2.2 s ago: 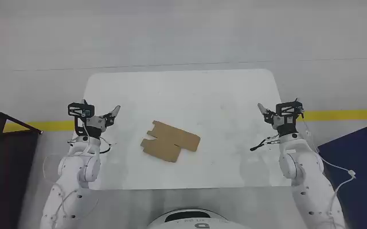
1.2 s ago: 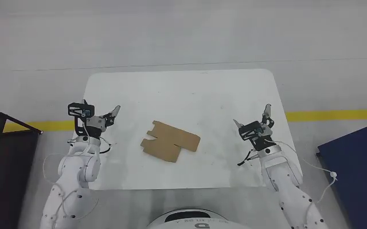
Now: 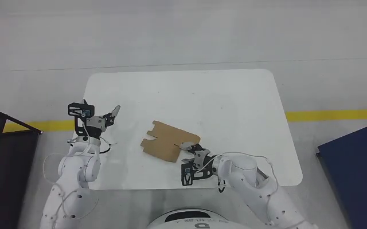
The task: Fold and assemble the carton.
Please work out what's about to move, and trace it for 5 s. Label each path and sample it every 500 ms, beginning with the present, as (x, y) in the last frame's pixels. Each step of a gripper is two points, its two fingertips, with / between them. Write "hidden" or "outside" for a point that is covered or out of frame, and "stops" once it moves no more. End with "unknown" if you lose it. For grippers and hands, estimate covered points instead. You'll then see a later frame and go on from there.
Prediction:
brown cardboard carton: (169, 141) (169, 141) (167, 140) (166, 139) (164, 139) (172, 137) (182, 116) (186, 108) (188, 104) (186, 110) (183, 112)
left gripper: (84, 100)/(119, 106) (84, 100)/(119, 106) (84, 100)/(119, 106) (84, 100)/(119, 106) (84, 100)/(119, 106) (84, 100)/(119, 106) (103, 99)/(135, 116) (126, 101)/(153, 120) (149, 104)/(171, 121) (166, 108)/(181, 121) (172, 111)/(175, 116)
right gripper: (182, 160)/(181, 145) (187, 157)/(186, 143) (187, 150)/(187, 140) (188, 143)/(187, 136) (188, 136)/(188, 133) (196, 131)/(196, 128) (209, 114)/(211, 112) (214, 108)/(216, 107) (216, 106)/(218, 105) (214, 112)/(216, 110) (210, 114)/(212, 112)

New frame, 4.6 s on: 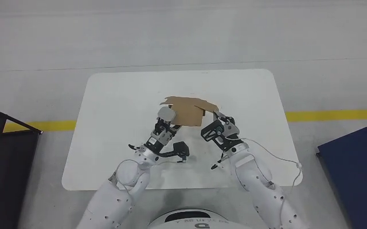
brown cardboard carton: (186, 111) (182, 112) (169, 102) (162, 93) (160, 89) (164, 92) (170, 93) (170, 91) (168, 88) (172, 89) (173, 93)
left gripper: (168, 109)/(182, 122) (173, 112)/(174, 114) (161, 104)/(162, 107) (153, 98)/(154, 100) (152, 98)/(153, 100) (159, 103)/(160, 104) (164, 106)/(166, 105) (164, 105)/(165, 104) (164, 102)/(165, 101) (164, 100)/(165, 101) (164, 103)/(166, 105)
right gripper: (213, 113)/(215, 111) (209, 114)/(211, 112) (213, 114)/(231, 105) (214, 117)/(244, 102) (213, 119)/(247, 102) (213, 119)/(247, 102) (213, 119)/(247, 102) (213, 119)/(247, 102) (213, 119)/(247, 102) (213, 119)/(247, 102) (209, 119)/(241, 102)

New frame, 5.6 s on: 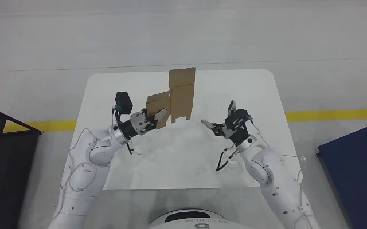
brown cardboard carton: (173, 98) (175, 102) (176, 105) (185, 101) (198, 91) (209, 85) (211, 87) (207, 96) (209, 94) (212, 87) (213, 84)
left gripper: (165, 108)/(166, 109) (166, 111)/(167, 112) (166, 113)/(168, 115) (159, 109)/(164, 115) (147, 102)/(157, 113) (135, 95)/(150, 114) stops
right gripper: (201, 120)/(233, 101) (199, 121)/(224, 101) (196, 121)/(216, 101) (200, 115)/(213, 99) (207, 104)/(215, 96) (215, 96)/(218, 94) (220, 97)/(221, 94) (217, 103)/(217, 101) (218, 100)/(218, 97) (220, 93)/(220, 91) (220, 90)/(221, 88)

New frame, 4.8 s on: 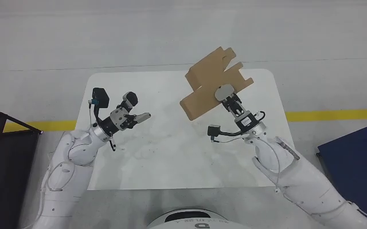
brown cardboard carton: (214, 84) (211, 84) (208, 84) (208, 83) (213, 83) (214, 81) (209, 80) (206, 74) (198, 74) (196, 73) (195, 71)
left gripper: (132, 94)/(150, 114) (132, 94)/(150, 114) (132, 94)/(150, 114) (132, 94)/(150, 114) (132, 94)/(150, 114) (141, 98)/(154, 114) (162, 108)/(162, 112) (176, 108)/(174, 112) (181, 104)/(181, 106) (182, 103)/(182, 103) (182, 101)/(181, 100)
right gripper: (221, 89)/(221, 87) (219, 91)/(220, 89) (217, 93)/(219, 91) (215, 93)/(217, 92) (214, 93)/(216, 93) (212, 92)/(214, 93) (209, 90)/(210, 91) (204, 84)/(205, 86) (197, 85)/(197, 87) (195, 85)/(196, 86) (194, 83)/(195, 85)

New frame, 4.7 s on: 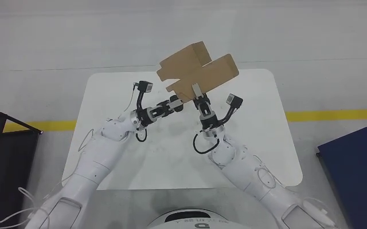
brown cardboard carton: (197, 72) (194, 70) (189, 70) (185, 71) (181, 72) (178, 74) (172, 76) (167, 81) (176, 98) (185, 107) (186, 107)
left gripper: (182, 102)/(182, 102) (182, 100)/(180, 99) (182, 99)/(181, 98) (177, 98)/(176, 96) (173, 98)/(172, 96) (171, 98)/(171, 96) (167, 98)/(167, 97) (162, 102)/(162, 101) (168, 116)/(168, 115) (174, 124)/(175, 124) (175, 124)/(175, 124)
right gripper: (195, 84)/(196, 86) (193, 82)/(194, 84) (188, 82)/(189, 84) (184, 83)/(185, 85) (181, 84)/(182, 85) (182, 84)/(183, 86) (188, 83)/(187, 85) (214, 80)/(208, 82) (216, 80)/(210, 82) (207, 86)/(206, 92) (206, 90)/(203, 94)

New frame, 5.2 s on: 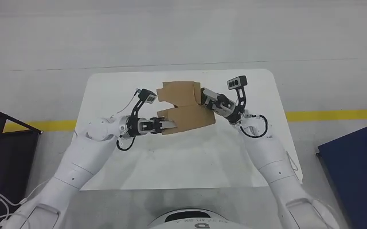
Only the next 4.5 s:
brown cardboard carton: (185, 107) (184, 105) (184, 103) (184, 100) (182, 97) (182, 96) (180, 96) (178, 97) (178, 97) (181, 98)
left gripper: (175, 124)/(175, 124) (174, 123)/(175, 122) (172, 119)/(172, 118) (168, 115)/(167, 113) (166, 113)/(165, 111) (168, 111)/(167, 110) (170, 111)/(168, 110) (170, 112)/(169, 110) stops
right gripper: (204, 90)/(200, 91) (200, 90)/(199, 93) (200, 91)/(201, 93) (200, 93)/(201, 94) (197, 91)/(199, 92) (203, 85)/(200, 87) (211, 82)/(203, 86) (205, 85)/(197, 89) (198, 88)/(192, 91) (196, 89)/(195, 92)

